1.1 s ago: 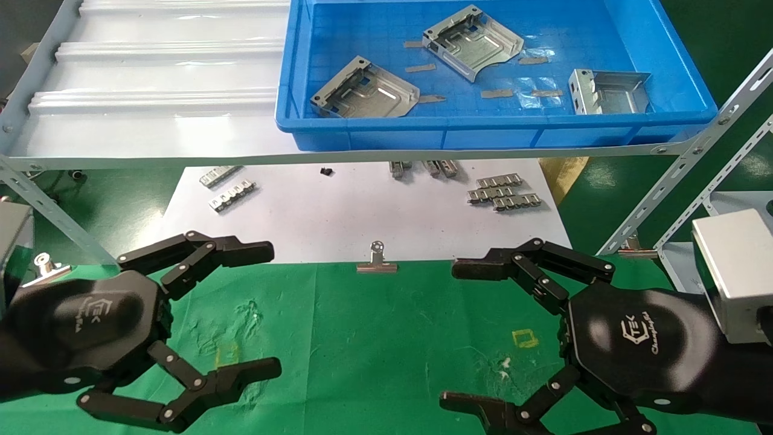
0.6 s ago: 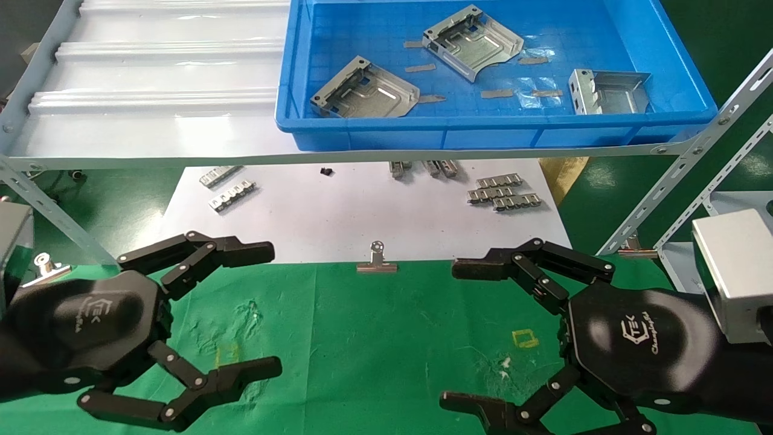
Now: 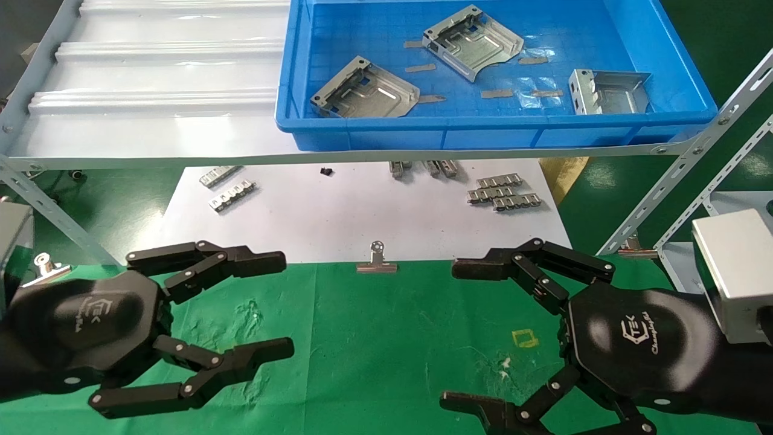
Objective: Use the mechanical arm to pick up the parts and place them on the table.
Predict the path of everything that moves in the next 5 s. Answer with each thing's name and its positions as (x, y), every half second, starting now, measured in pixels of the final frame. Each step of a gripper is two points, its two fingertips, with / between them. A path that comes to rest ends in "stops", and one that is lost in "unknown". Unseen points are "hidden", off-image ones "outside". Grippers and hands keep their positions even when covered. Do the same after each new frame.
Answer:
stamped metal bracket plate: (472, 42) (472, 42) (472, 42) (472, 42) (472, 42) (472, 42) (468, 44) (456, 41) (443, 29) (429, 17) (446, 117)
left gripper: (284, 261)/(291, 347) (295, 282)/(298, 318) (295, 289)/(297, 309) (295, 294)/(296, 303) (295, 289)/(297, 309) (291, 275)/(296, 328) (281, 258)/(288, 353) (274, 252)/(281, 364) stops
right gripper: (454, 268)/(441, 400) (454, 268)/(441, 400) (450, 116)/(415, 203) (449, 25)/(403, 71) (459, 32)/(414, 59) (463, 46)/(423, 70) (446, 52)/(425, 67) (428, 55)/(426, 62) (421, 47)/(418, 54) (414, 39)/(411, 46) (440, 147)/(438, 155)

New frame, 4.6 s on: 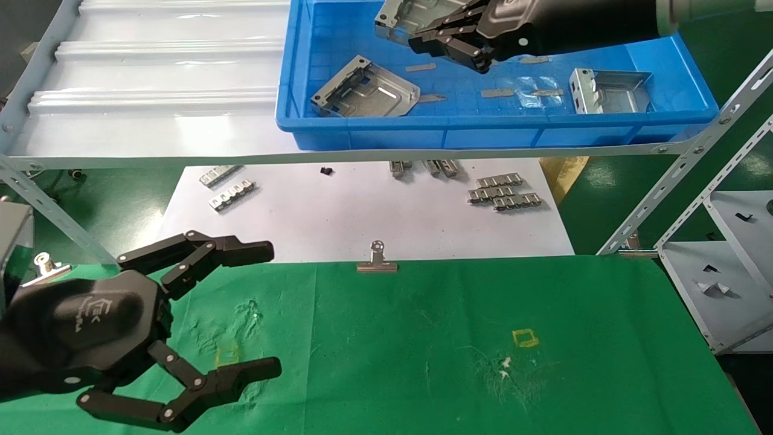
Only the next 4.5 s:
stamped metal bracket plate: (426, 14) (451, 142) (481, 265) (511, 310) (524, 314) (527, 319) (530, 323) stops
right gripper: (413, 37)/(409, 45) (447, 174)/(445, 182) (486, 303)/(484, 311) (514, 342)/(513, 349) (521, 338)/(519, 348) (509, 312)/(508, 339) (497, 285)/(496, 331) (473, 264)/(468, 325) (443, 263)/(433, 334) (435, 258)/(421, 340)

